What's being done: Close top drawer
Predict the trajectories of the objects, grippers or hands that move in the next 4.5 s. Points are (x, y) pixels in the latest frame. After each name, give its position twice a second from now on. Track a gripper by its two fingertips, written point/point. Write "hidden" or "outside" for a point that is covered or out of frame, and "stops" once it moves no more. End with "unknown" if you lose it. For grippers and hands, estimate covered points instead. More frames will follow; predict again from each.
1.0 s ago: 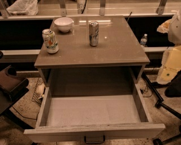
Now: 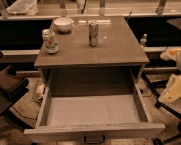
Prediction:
gray drawer with black handle: (94, 105) (94, 105) (94, 105) (94, 104) (94, 100) (93, 95) (93, 89) (93, 85) (92, 81) (92, 79)
robot gripper with yellow fingers: (161, 56)/(159, 100) (156, 96)/(154, 114) (151, 126)/(151, 132) (145, 142)/(146, 144) (137, 136)/(138, 139) (128, 127)/(129, 131) (123, 116)/(124, 120) (120, 108)/(121, 111) (117, 99)/(118, 102) (117, 95)/(117, 98)

